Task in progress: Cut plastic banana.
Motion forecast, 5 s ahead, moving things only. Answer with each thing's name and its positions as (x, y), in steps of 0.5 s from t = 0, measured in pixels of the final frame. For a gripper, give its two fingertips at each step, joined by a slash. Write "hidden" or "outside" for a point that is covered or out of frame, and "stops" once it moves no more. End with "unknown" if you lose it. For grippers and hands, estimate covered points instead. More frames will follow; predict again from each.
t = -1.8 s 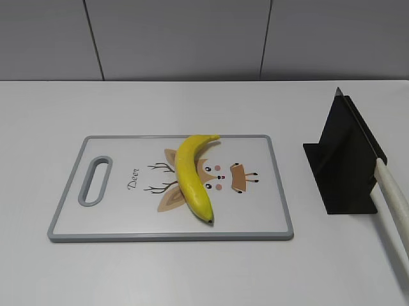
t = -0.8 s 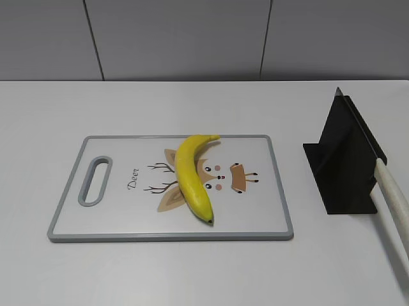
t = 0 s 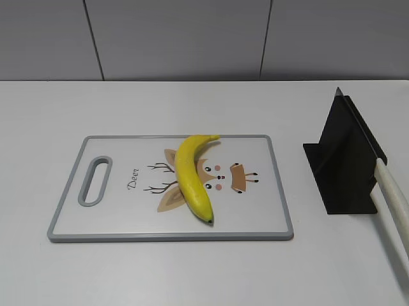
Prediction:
knife with white handle: (376, 162) (376, 162) (376, 162) (376, 162) (376, 162) (376, 162) (376, 162) (376, 162) (377, 162) (379, 160) (387, 145)
robot's right gripper: outside outside outside outside outside (378, 201)/outside (376, 221)/outside (371, 223)/outside (388, 225)/(402, 223) (390, 217)/(404, 216) (401, 200)/outside

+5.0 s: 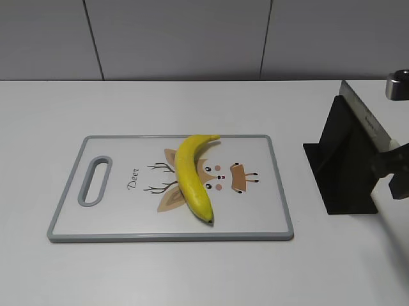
knife with white handle: (388, 143) (392, 120) (357, 106) (322, 92) (277, 91) (247, 99) (233, 98) (224, 108) (221, 124) (221, 144) (221, 152)
robot's left gripper: outside outside outside outside (78, 31)/(72, 68) (151, 65)/(140, 96) (163, 85)/(155, 109) (160, 104)/(160, 104) (161, 123)/(161, 123) (166, 155)/(166, 155) (168, 155)/(168, 155)
robot's right gripper: (402, 199)/outside outside outside (372, 123)/(380, 116) (320, 122)/(322, 113) (289, 120)/(289, 111) (273, 116)/(273, 107) (267, 125)/(267, 117) (263, 133)/(263, 125) (256, 165)/(256, 158) (257, 169)/(257, 162)

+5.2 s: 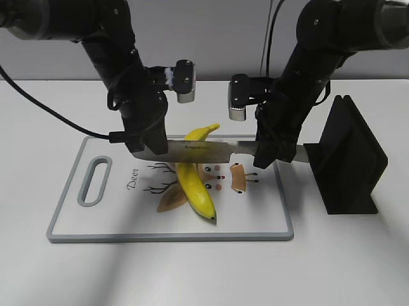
knife with white handle: (221, 152) (219, 143) (222, 110) (242, 84) (272, 56) (335, 64) (387, 98) (399, 120) (392, 129) (384, 138) (376, 147)
robot's left gripper: (168, 155)/(168, 155) (166, 145)/(166, 145) (161, 106)/(161, 110) (154, 49)/(165, 71) outside/(105, 17) outside/(69, 7) outside outside outside outside outside
robot's right gripper: (257, 168)/(257, 161) (256, 160)/(256, 152) (262, 127)/(262, 119) (274, 110)/(276, 102) (300, 82)/(306, 75) (376, 103)/(387, 97) outside outside (407, 179)/outside (393, 192)/(407, 192) (386, 201)/(399, 201)

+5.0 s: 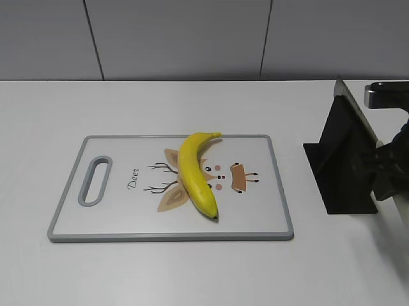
robot's right gripper: (386, 201)/(399, 201) (386, 201)/(399, 201) (388, 194)/(401, 194) (384, 188)/(400, 188) (375, 182)/(404, 182) (374, 161)/outside outside outside outside outside outside

